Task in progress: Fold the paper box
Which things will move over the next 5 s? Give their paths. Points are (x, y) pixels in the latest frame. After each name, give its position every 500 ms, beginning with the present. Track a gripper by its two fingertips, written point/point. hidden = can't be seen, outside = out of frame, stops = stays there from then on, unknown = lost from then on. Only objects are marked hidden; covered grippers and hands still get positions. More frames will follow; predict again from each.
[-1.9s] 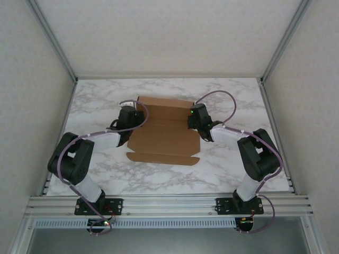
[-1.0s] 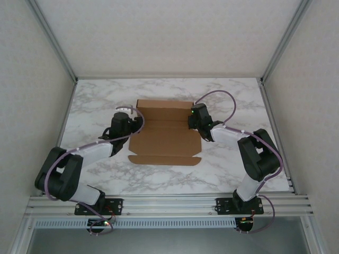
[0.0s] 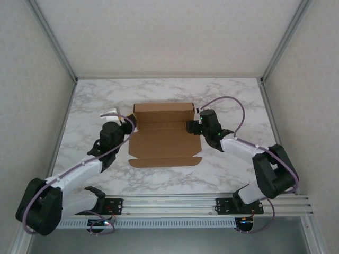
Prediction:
brown cardboard box: (165, 133) (165, 133) (165, 133) (163, 133) (163, 133) (164, 131) (166, 126) (169, 119) (161, 131) stops
robot's left gripper: (120, 116)/(131, 114) (119, 104)/(129, 100) (127, 110)/(136, 106) (129, 106)/(136, 104) (121, 102)/(132, 98) (110, 88)/(122, 83) (106, 84)/(117, 79) (106, 84)/(118, 79) (108, 87)/(120, 82) (110, 90)/(121, 85) (113, 91)/(125, 86)
robot's right gripper: (189, 123)/(202, 122) (188, 111)/(201, 110) (189, 110)/(201, 110) (189, 110)/(201, 110) (184, 100)/(186, 100) (175, 108)/(175, 108) (179, 99)/(179, 99) (191, 116)/(192, 116) (182, 127)/(191, 128) (164, 109)/(174, 101) (154, 115)/(159, 104)

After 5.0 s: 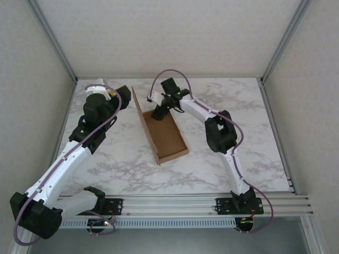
brown cardboard box: (160, 132) (158, 131) (156, 125) (154, 118) (153, 115) (153, 115) (153, 113) (154, 112) stops
robot's left gripper: (113, 91)/(124, 86) (113, 91)/(125, 86) (109, 90)/(121, 85) (110, 93)/(123, 88) (109, 94)/(122, 89) (107, 95)/(121, 90) (107, 95)/(120, 90) (107, 95)/(121, 91) (107, 96)/(121, 91) (109, 99)/(124, 93) (113, 95)/(131, 91)
robot's right gripper: (154, 115)/(159, 104) (159, 110)/(161, 106) (175, 114)/(176, 113) (180, 123)/(189, 120) (175, 115)/(182, 113) (178, 120)/(183, 118) (181, 119)/(182, 119) (183, 117)/(184, 116) (185, 121)/(187, 120) (186, 119)/(197, 117) (183, 99)/(194, 96)

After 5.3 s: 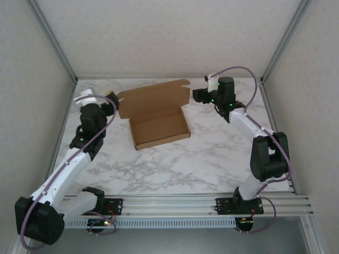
brown cardboard box: (156, 113) (156, 113) (156, 113) (153, 109) (152, 107) (158, 108) (161, 109) (160, 109) (160, 105) (161, 108) (159, 114)
robot's left gripper: (93, 100)/(110, 93) (85, 107)/(93, 94) (99, 100)/(107, 90) (105, 99)/(111, 89) (106, 100)/(112, 90) (97, 96)/(108, 88) (113, 94)/(127, 100) (123, 95)/(129, 99) (129, 98)/(129, 98) (131, 101)/(131, 101) (130, 108)/(130, 108)
robot's right gripper: (194, 91)/(206, 88) (185, 99)/(192, 91) (182, 96)/(185, 92) (181, 95)/(181, 95) (174, 94)/(174, 94) (192, 95)/(192, 95) (190, 98)/(190, 97) (189, 98)/(189, 98) (187, 96)/(188, 96) (185, 96)/(185, 96) (185, 103)/(186, 103)

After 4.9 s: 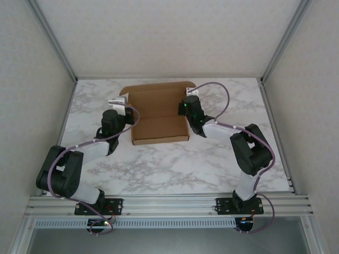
brown cardboard box: (159, 112) (161, 118) (161, 121) (162, 124) (162, 127) (162, 130) (162, 132) (162, 131) (163, 129) (165, 128) (166, 123)
robot's left gripper: (130, 105)/(130, 105) (131, 112)/(131, 112) (131, 116)/(131, 116) (133, 121)/(133, 121) (133, 124)/(133, 124) (134, 127)/(134, 127) (133, 129)/(133, 129) (133, 130)/(133, 130) (135, 129)/(135, 129) (136, 133)/(144, 134) (133, 133)/(143, 133)
robot's right gripper: (185, 101)/(185, 101) (186, 105)/(186, 105) (186, 108)/(186, 108) (187, 110)/(187, 111) (188, 113)/(188, 113) (188, 117)/(188, 117) (189, 122)/(190, 122) (191, 131)/(198, 132) (204, 120)/(207, 120) (177, 109)/(177, 109) (177, 117)/(178, 117)

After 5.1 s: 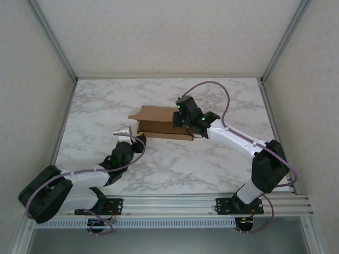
brown cardboard box: (166, 123) (168, 123) (170, 124) (171, 128) (171, 131) (174, 132) (174, 132) (174, 132) (170, 133) (167, 133) (166, 132)
robot's left gripper: (131, 134)/(141, 133) (123, 118)/(133, 116) (121, 105)/(132, 104) (125, 109)/(135, 107) (133, 128)/(142, 125) (134, 125)/(143, 122) (142, 129)/(150, 127) (144, 130)/(151, 128) (141, 129)/(144, 128) (139, 130)/(140, 129) (137, 130)/(138, 130)
robot's right gripper: (177, 117)/(178, 117) (173, 109)/(177, 109) (175, 127)/(179, 127) (175, 131)/(180, 131) (175, 135)/(181, 135) (195, 129)/(203, 130) (199, 135)/(209, 137) (198, 135)/(203, 136) (193, 135)/(204, 138) (192, 130)/(203, 138) (185, 126)/(194, 135)

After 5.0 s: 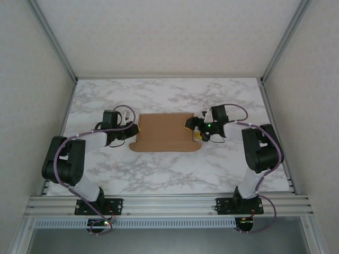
brown cardboard box: (166, 132) (163, 132) (163, 133) (163, 133) (162, 131) (161, 128) (160, 129) (156, 133) (154, 132) stops
robot's left gripper: (137, 130)/(138, 130) (135, 129)/(135, 129) (120, 118)/(127, 116) (146, 124)/(157, 132) (155, 135)/(163, 146) (151, 134)/(159, 143) (146, 134)/(154, 145) (142, 133)/(150, 146) (144, 128)/(147, 138) stops
robot's right gripper: (185, 126)/(194, 135) (181, 128)/(186, 134) (181, 129)/(186, 134) (182, 130)/(186, 135) (180, 131)/(185, 135) (180, 130)/(184, 135) (178, 132)/(182, 138) (178, 133)/(181, 140) (178, 133)/(180, 139) (177, 134)/(179, 140) (188, 128)/(197, 138)

